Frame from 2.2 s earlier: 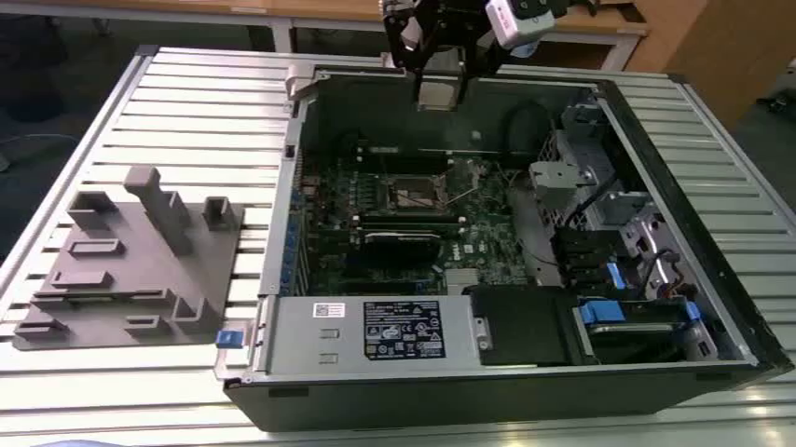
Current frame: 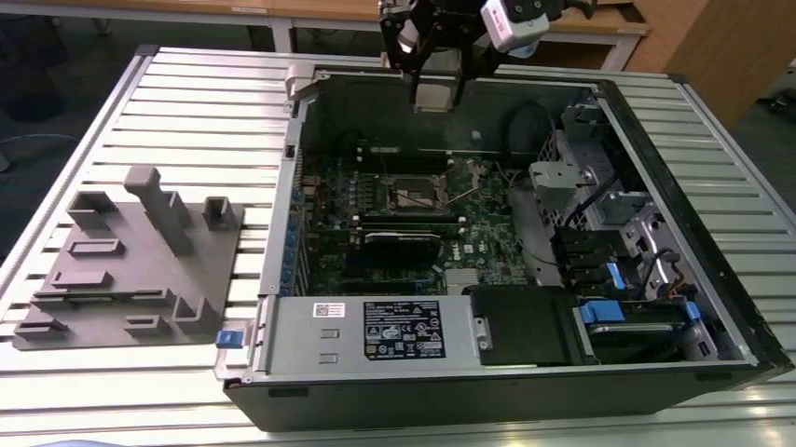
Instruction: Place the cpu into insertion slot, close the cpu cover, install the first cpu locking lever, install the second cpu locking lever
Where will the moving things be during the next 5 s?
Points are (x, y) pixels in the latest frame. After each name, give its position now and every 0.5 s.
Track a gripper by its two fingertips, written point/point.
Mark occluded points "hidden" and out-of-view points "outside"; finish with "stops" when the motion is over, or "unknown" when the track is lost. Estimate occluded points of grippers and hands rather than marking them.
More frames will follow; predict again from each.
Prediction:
square silver CPU: (434, 97) (433, 100) (433, 104) (433, 105) (433, 106) (433, 107) (432, 109) (431, 111) (431, 113) stops
gripper: (453, 99)/(415, 97) (452, 103)/(415, 100) (452, 106)/(414, 103) (451, 107)/(414, 104) (451, 107)/(414, 105) (451, 110)/(414, 107) (451, 111)/(414, 109) (450, 114)/(414, 111) (450, 115)/(413, 113) stops

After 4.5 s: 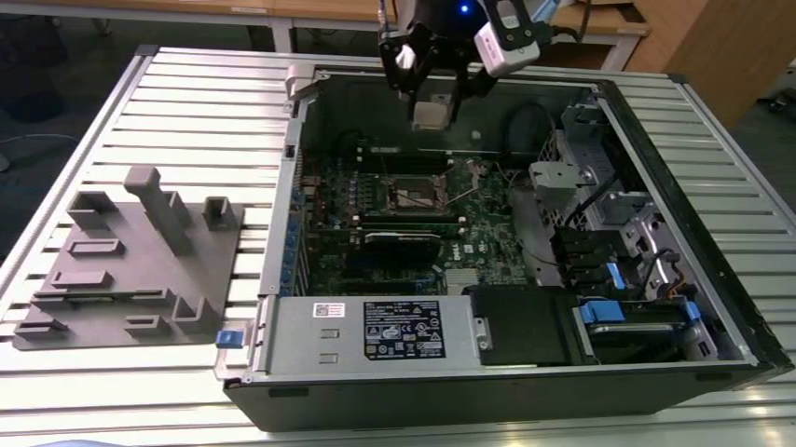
square silver CPU: (430, 115) (430, 118) (430, 120) (429, 123) (428, 128) (428, 131) (428, 133) (427, 135) (427, 137) stops
gripper: (449, 117)/(413, 114) (449, 121)/(413, 118) (449, 121)/(413, 118) (448, 125)/(412, 122) (447, 129)/(411, 127) (446, 134)/(411, 132) (445, 135)/(411, 133) (445, 136)/(411, 134) (444, 141)/(410, 138) stops

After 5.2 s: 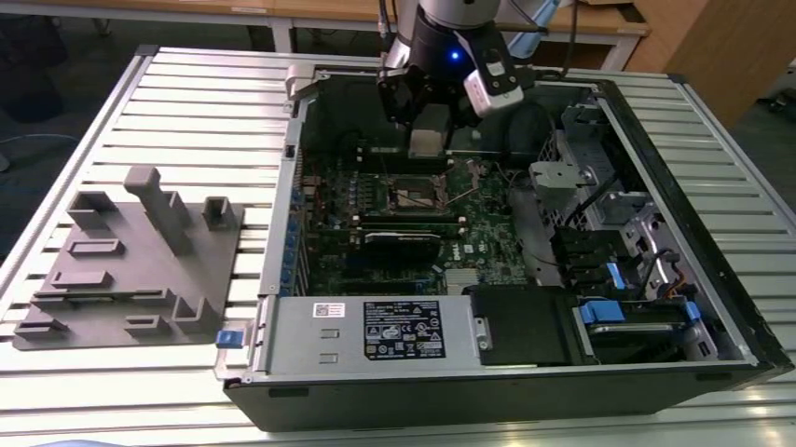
square silver CPU: (425, 143) (424, 146) (423, 150) (422, 154) (421, 158) (420, 162) stops
gripper: (443, 144)/(409, 142) (443, 148)/(409, 146) (442, 152)/(408, 150) (439, 154)/(406, 152) (437, 158)/(404, 156) (436, 163)/(404, 161) (435, 167)/(403, 165) (436, 167)/(404, 166) stops

